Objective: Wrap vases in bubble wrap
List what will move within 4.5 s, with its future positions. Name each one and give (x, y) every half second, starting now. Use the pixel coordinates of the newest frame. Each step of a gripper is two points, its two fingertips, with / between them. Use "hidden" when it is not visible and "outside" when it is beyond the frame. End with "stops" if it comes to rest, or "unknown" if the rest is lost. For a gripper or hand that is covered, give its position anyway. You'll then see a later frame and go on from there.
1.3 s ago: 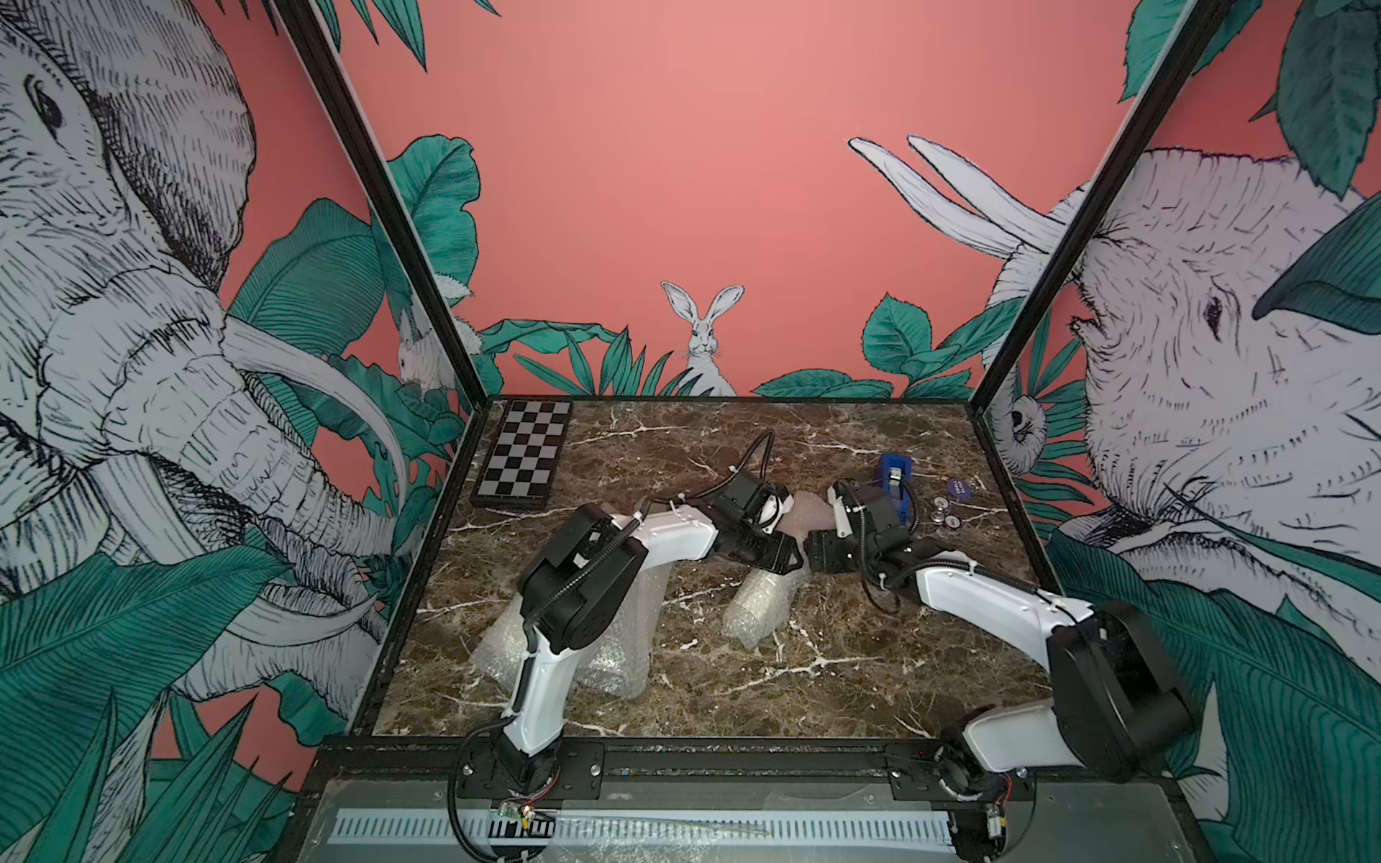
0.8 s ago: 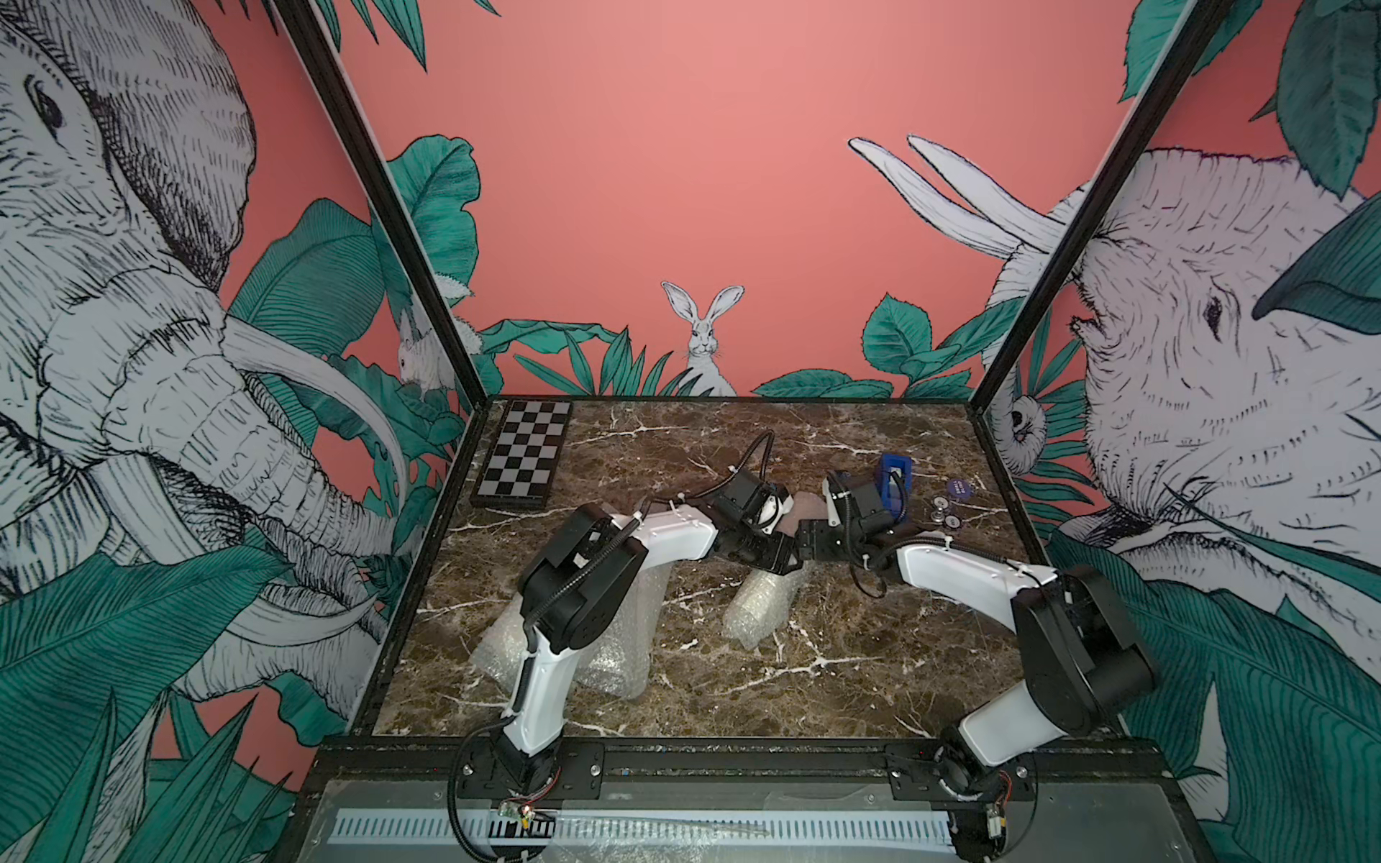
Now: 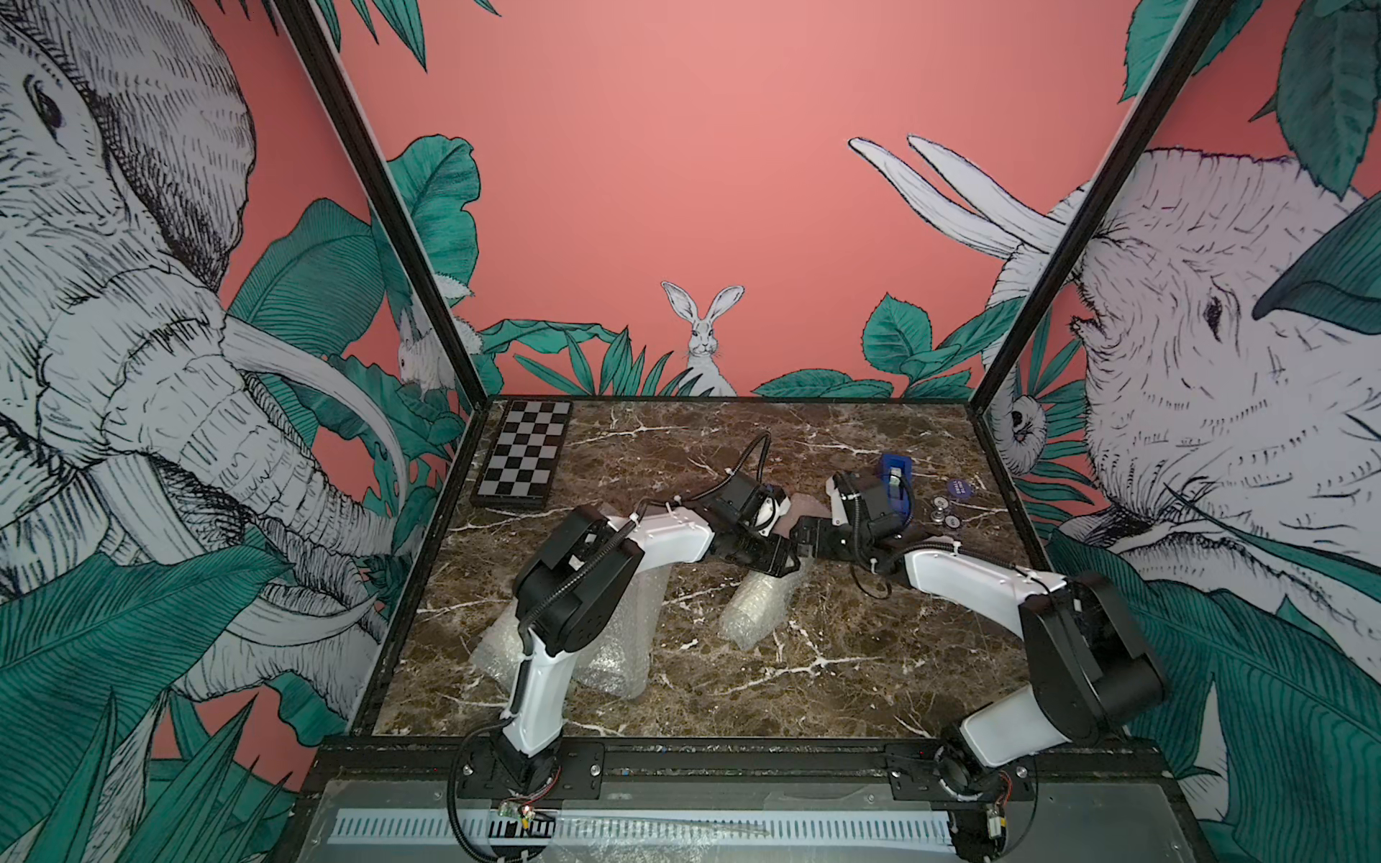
bubble-wrapped cream vase: (775, 570) (773, 572) (773, 574) (773, 574) (773, 574) (740, 560) (726, 543) stops
robot's left gripper: (775, 561)/(799, 568) (775, 566)/(799, 572) (773, 564)/(797, 570) (771, 564)/(796, 569) (769, 562)/(793, 567) (740, 551)/(766, 554) (701, 516)/(742, 516) (581, 459)/(638, 453) (479, 545)/(534, 531) (521, 512)/(572, 508)
robot's right gripper: (790, 533)/(830, 539) (784, 529)/(824, 538) (801, 521)/(839, 529) (801, 568)/(836, 572) (804, 564)/(836, 567) (814, 546)/(852, 546) (856, 551)/(904, 555) (898, 534)/(955, 544) (905, 536)/(960, 542) (898, 522)/(950, 528)

